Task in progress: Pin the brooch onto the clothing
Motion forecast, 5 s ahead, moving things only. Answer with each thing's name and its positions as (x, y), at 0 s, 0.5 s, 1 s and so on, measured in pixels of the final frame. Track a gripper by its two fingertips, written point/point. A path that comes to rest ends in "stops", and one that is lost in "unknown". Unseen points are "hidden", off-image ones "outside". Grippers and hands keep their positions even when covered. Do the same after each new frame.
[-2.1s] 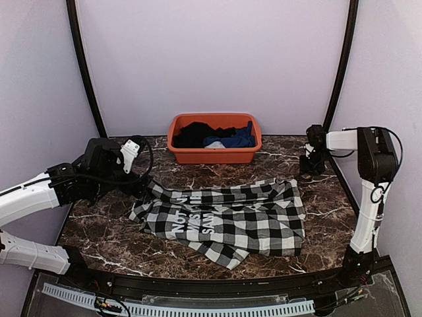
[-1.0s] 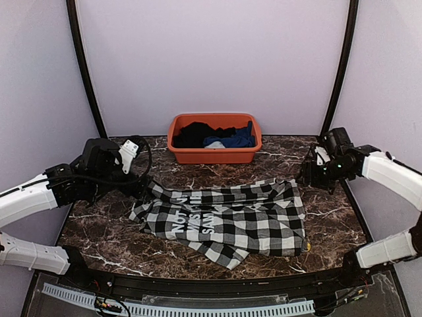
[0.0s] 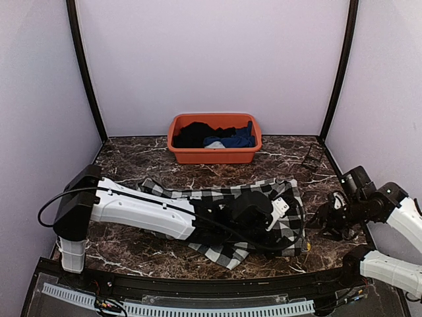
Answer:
round brooch: (308, 246) (308, 246) (308, 246) (308, 246) (308, 246) (307, 246) (306, 243) (304, 239) (303, 239) (303, 238) (304, 236)
left gripper: (281, 252)/(288, 240) (293, 254)/(299, 243) (301, 253)/(305, 245) (299, 252)/(303, 246) (298, 251)/(301, 245) (299, 249)/(300, 245) (299, 247)/(300, 244) (299, 246)/(300, 244) (298, 245)/(299, 242) (296, 243)/(297, 240) (294, 241)/(295, 237)
right gripper: (307, 224)/(319, 233) (308, 230)/(318, 242) (310, 235)/(317, 250) (311, 238)/(317, 251) (310, 238)/(316, 250) (307, 238)/(312, 248) (306, 237)/(309, 246) (305, 236)/(307, 243) (304, 237)/(306, 241) stops

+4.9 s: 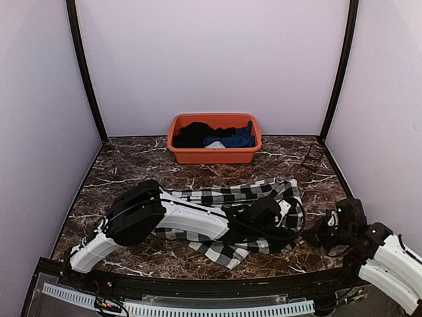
round brooch: (303, 237) (314, 217) (297, 198) (261, 182) (243, 181) (235, 189) (231, 195) stops
left gripper: (294, 240)/(295, 237) (287, 243)/(291, 234) (263, 225)/(267, 215) (229, 192)/(231, 187) (214, 177)/(215, 173) (222, 177)/(222, 174) (227, 180)/(227, 177) (225, 184)/(225, 180) (224, 188)/(224, 184) (228, 193)/(228, 190) (230, 197)/(230, 194)
right gripper: (303, 235)/(304, 239) (314, 217)/(315, 220) (298, 198)/(298, 202) (263, 183)/(263, 187) (244, 184)/(243, 188) (238, 194)/(235, 196) (234, 201)/(232, 203) stops

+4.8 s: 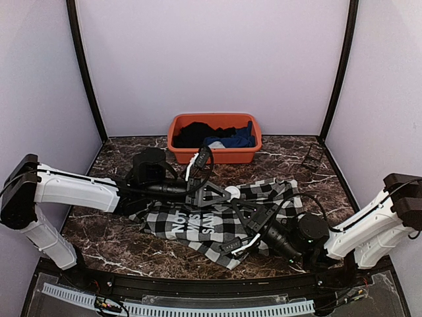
round brooch: (231, 194) (231, 194) (229, 194) (223, 195) (211, 200) (207, 206) (208, 207) (207, 206) (208, 205) (208, 204) (216, 192)
left gripper: (230, 197)/(230, 194) (230, 197)/(230, 194) (228, 197)/(228, 194) (222, 198)/(222, 196) (209, 203)/(210, 200) (205, 209)/(206, 206) (206, 210)/(206, 208) (206, 209)/(206, 206) (206, 209)/(207, 205) (206, 215)/(203, 200) (204, 210)/(198, 192)
right gripper: (235, 199)/(232, 201) (234, 199)/(231, 201) (246, 183)/(240, 194) (247, 175)/(241, 195) (230, 182)/(228, 210) (226, 183)/(225, 199) (214, 194)/(213, 205) (212, 197)/(211, 206) (210, 201)/(210, 205) (209, 200)/(210, 203) (219, 188)/(220, 191)

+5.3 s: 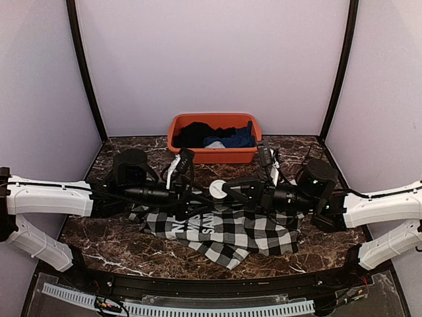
round brooch: (218, 189) (220, 186) (220, 187) (215, 192) (204, 206) (201, 220) (200, 224) (200, 224) (202, 225) (212, 204) (223, 195)
left gripper: (214, 207)/(214, 202) (217, 200)/(216, 195) (218, 197)/(217, 193) (214, 198)/(214, 194) (201, 211)/(202, 207) (197, 225)/(198, 222) (196, 228)/(198, 226) (196, 229)/(198, 226) (197, 230)/(198, 227) (199, 219)/(198, 201) (214, 206)/(212, 193)
right gripper: (223, 186)/(224, 190) (225, 183)/(225, 186) (224, 184)/(225, 188) (224, 183)/(224, 190) (221, 190)/(219, 205) (210, 214)/(210, 225) (206, 220)/(206, 226) (205, 222)/(206, 226) (204, 221)/(206, 225) (216, 202)/(218, 205) (228, 195)/(228, 198)

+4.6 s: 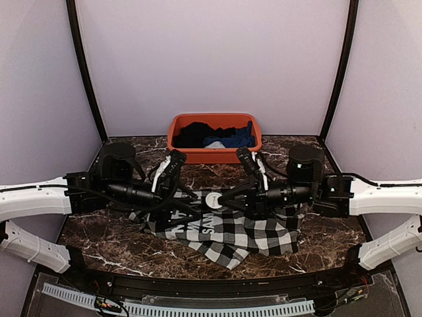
round brooch: (214, 200) (225, 194) (234, 189) (235, 188) (236, 187) (234, 186) (234, 185) (234, 182) (233, 181) (230, 181) (230, 182)
left gripper: (200, 217)/(198, 197) (216, 204)/(215, 193) (229, 193)/(229, 189) (232, 192)/(231, 189) (234, 192)/(233, 188) (233, 191)/(233, 187) (223, 187)/(223, 183) (197, 176)/(198, 172) (187, 171)/(188, 167) (208, 174)/(208, 171) (224, 179)/(224, 176)
right gripper: (218, 199)/(220, 202) (229, 194)/(229, 197) (238, 190)/(238, 193) (239, 189)/(238, 193) (240, 189)/(239, 192) (238, 188)/(238, 191) (237, 186)/(237, 189) (238, 183)/(237, 187) (237, 181)/(236, 185) (233, 180)/(232, 184) (233, 181)/(233, 184)

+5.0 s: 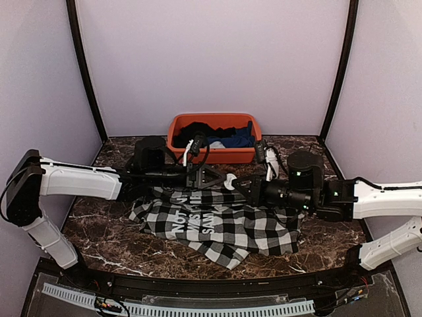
round brooch: (230, 182) (235, 180) (236, 177) (237, 177) (238, 177) (238, 176) (238, 175) (238, 177) (237, 179) (237, 180) (239, 176)
left gripper: (225, 180)/(225, 176) (230, 178)/(230, 175) (234, 184)/(234, 181) (235, 181)/(235, 178) (234, 181)/(234, 177) (235, 180)/(235, 177) (236, 179)/(236, 176) (236, 181)/(236, 178) (237, 182)/(237, 180) (240, 191)/(240, 188) (198, 161)/(198, 157)
right gripper: (233, 181)/(233, 184) (238, 180)/(237, 184) (240, 177)/(239, 180) (240, 177)/(239, 181) (241, 176)/(240, 179) (241, 176)/(241, 179) (241, 175)/(241, 179) (241, 177)/(240, 181) (240, 179)/(239, 182) (240, 180)/(239, 183) (242, 175)/(241, 178)

